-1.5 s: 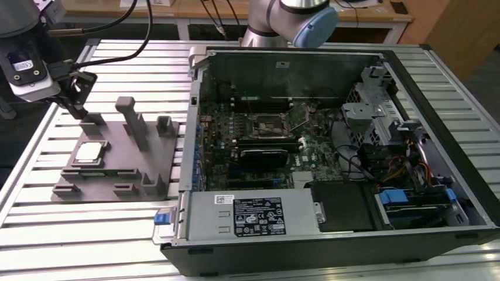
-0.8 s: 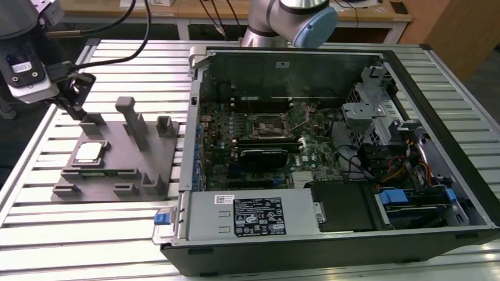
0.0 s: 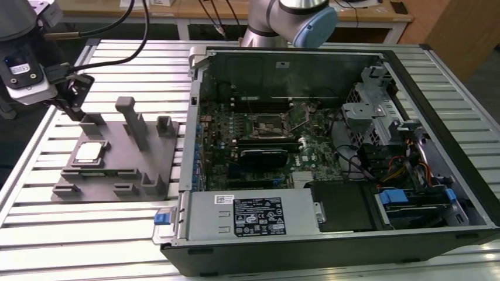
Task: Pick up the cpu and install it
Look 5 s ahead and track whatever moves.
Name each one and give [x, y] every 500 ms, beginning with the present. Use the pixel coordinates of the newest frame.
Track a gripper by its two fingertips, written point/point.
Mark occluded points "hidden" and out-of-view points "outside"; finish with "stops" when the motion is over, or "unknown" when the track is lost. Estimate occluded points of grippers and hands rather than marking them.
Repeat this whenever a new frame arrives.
gripper: [83, 122]/[83, 122] [82, 122]/[82, 122] [81, 122]/[81, 122] [81, 123]/[81, 123] [81, 125]/[81, 125] [82, 127]/[81, 127] [82, 128]/[82, 128] [82, 129]/[82, 129] stops

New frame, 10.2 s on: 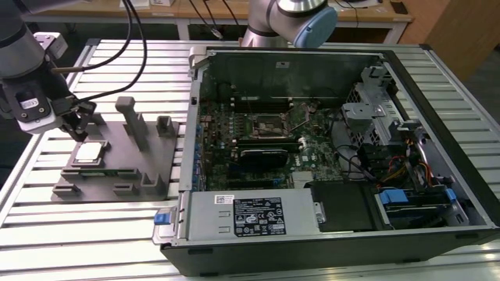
gripper: [86, 141]/[85, 141] [86, 142]/[86, 142] [87, 144]/[87, 144] [88, 145]/[88, 145] [88, 145]/[88, 145] [90, 145]/[86, 145] [95, 145]/[80, 145] [99, 145]/[76, 144] [102, 145]/[72, 144] [103, 146]/[74, 146] [104, 148]/[75, 147]

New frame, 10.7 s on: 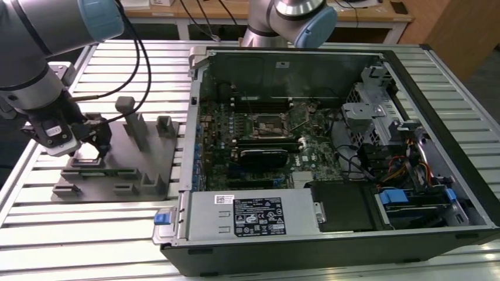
silver square CPU: [89, 151] [89, 151] [89, 151] [89, 151] [89, 151] [89, 151] [88, 150] [86, 148] [84, 145] [82, 142] [80, 139]
gripper: [106, 154]/[78, 155] [107, 154]/[78, 155] [107, 154]/[78, 155] [106, 155]/[81, 155] [104, 155]/[83, 155] [105, 155]/[84, 155] [104, 154]/[83, 154] [102, 152]/[81, 152] [101, 149]/[79, 150] [99, 146]/[77, 147] [97, 143]/[74, 144]

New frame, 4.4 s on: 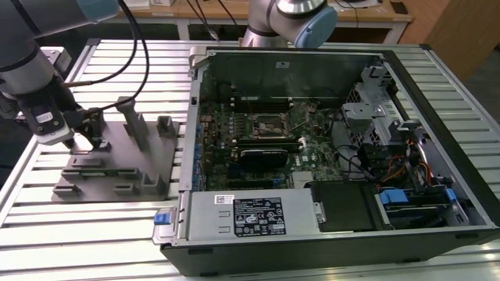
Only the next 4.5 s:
silver square CPU: [83, 143] [80, 139] [78, 136] [75, 132] [72, 129] [70, 125] [67, 122] [64, 119] [61, 115] [59, 112]
gripper: [99, 147]/[77, 147] [97, 144]/[75, 144] [95, 141]/[72, 141] [93, 138]/[70, 138] [91, 135]/[67, 135] [88, 131]/[64, 131] [86, 128]/[62, 128] [84, 125]/[60, 125] [82, 122]/[57, 122] [80, 119]/[54, 119]

